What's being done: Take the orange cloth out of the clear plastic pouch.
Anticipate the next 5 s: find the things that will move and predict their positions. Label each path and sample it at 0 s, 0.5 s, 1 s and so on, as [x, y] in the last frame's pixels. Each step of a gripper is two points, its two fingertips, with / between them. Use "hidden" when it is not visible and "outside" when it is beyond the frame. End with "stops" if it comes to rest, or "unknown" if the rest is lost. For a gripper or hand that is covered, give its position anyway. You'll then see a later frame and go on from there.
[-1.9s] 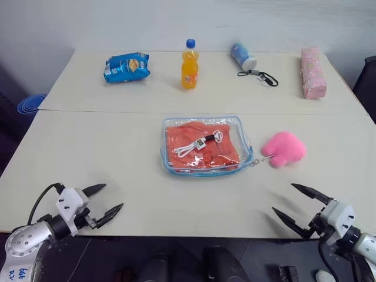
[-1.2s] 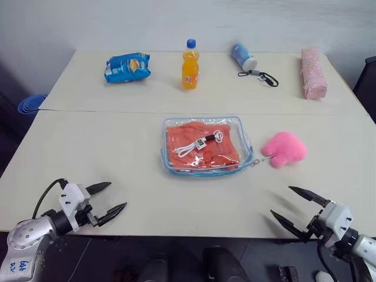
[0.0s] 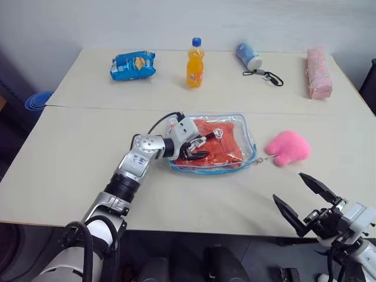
white bundled cable: [200, 142] [178, 140] [89, 152] [97, 152] stops
clear pouch with blue trim: [209, 145] [209, 145] [209, 145] [209, 145] [209, 145] [210, 142] [216, 147] [218, 150] [212, 148] stops
left gripper: [207, 138]/[210, 153] [181, 139]/[183, 141] [93, 143]/[97, 148] [101, 133]/[115, 151] [163, 143]/[168, 169] [188, 160]/[187, 170] [190, 168]/[190, 173] [189, 169]/[188, 173] [176, 154]/[176, 174] [164, 158]/[171, 185] [170, 160]/[177, 188]
right gripper: [298, 173]/[273, 194] [290, 177]/[264, 200] [257, 160]/[237, 190] [278, 165]/[258, 193] [279, 170]/[258, 200] [279, 176]/[258, 204] [283, 181]/[261, 208] [286, 186]/[264, 213] [305, 173]/[280, 195] [320, 136]/[294, 143] [292, 145]/[290, 146]

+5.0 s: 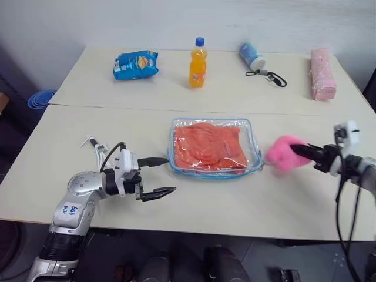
clear pouch with blue trim: [214, 147] [211, 147] [214, 147] [211, 147] [210, 147] [208, 146] [205, 144] [207, 143] [210, 143] [214, 142] [217, 143]
orange cloth: [209, 147] [206, 147] [208, 147] [205, 147] [205, 147] [203, 145] [201, 144] [203, 143] [206, 142] [209, 142] [212, 143]
pink plush keychain: [288, 153] [277, 173] [252, 182] [240, 184] [240, 184] [239, 183] [235, 182] [224, 184] [192, 170] [154, 144] [130, 139]
left gripper: [170, 160]/[177, 188] [169, 161]/[176, 187] [170, 161]/[177, 187] [168, 163]/[173, 191] [175, 160]/[177, 193] [186, 162]/[187, 195] [228, 160]/[230, 192] [226, 177]/[227, 185] [192, 167]/[192, 169] [154, 140]/[153, 143] [131, 134]/[130, 136]
right gripper: [292, 145]/[290, 146] [282, 163]/[277, 168] [253, 169]/[250, 194] [284, 166]/[277, 199] [257, 153]/[255, 182] [241, 159]/[242, 168] [236, 162]/[237, 165] [237, 164]/[238, 167] [240, 164]/[240, 167] [242, 167]/[243, 170] [246, 170]/[247, 173]

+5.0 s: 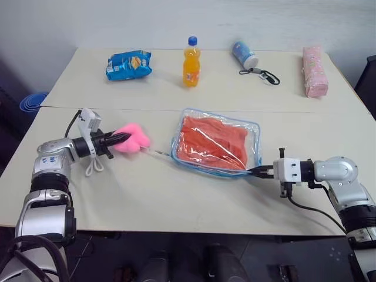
clear pouch with blue trim: [217, 143] [221, 142] [224, 143] [226, 143] [227, 142] [228, 142] [229, 142] [228, 141] [225, 140] stops
orange cloth: [212, 143] [216, 142] [218, 143] [220, 142] [220, 142] [221, 141] [222, 141] [221, 141] [217, 140] stops
pink plush keychain: [130, 139] [136, 148] [141, 150] [143, 149] [144, 149] [144, 148] [145, 146] [147, 145] [151, 145] [154, 145] [155, 144]
left gripper: [131, 134]/[130, 136] [120, 137]/[126, 157] [185, 139]/[185, 169] [195, 147]/[194, 162] [201, 154]/[200, 156] [204, 148]/[203, 150] [207, 142]/[207, 144] [209, 139]/[209, 141] [207, 144]/[207, 146] [205, 147]/[205, 150] [204, 146]/[204, 149]
right gripper: [246, 170]/[247, 173] [266, 152]/[262, 170] [278, 180]/[266, 211] [272, 177]/[256, 206] [266, 174]/[249, 202] [256, 172]/[240, 200] [247, 169]/[231, 198] [232, 157]/[217, 183] [224, 152]/[213, 170] [216, 149]/[210, 159] [218, 152]/[215, 157]

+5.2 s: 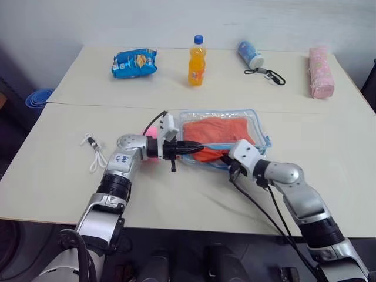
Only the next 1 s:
clear pouch with blue trim: [223, 139] [223, 136] [211, 128]
orange cloth: [217, 140] [237, 177] [323, 154]
left gripper: [204, 146]/[204, 148] [195, 130]/[195, 132] [193, 135]/[193, 137]
right gripper: [219, 153]/[217, 156] [256, 184]/[254, 191] [339, 146]/[337, 150]

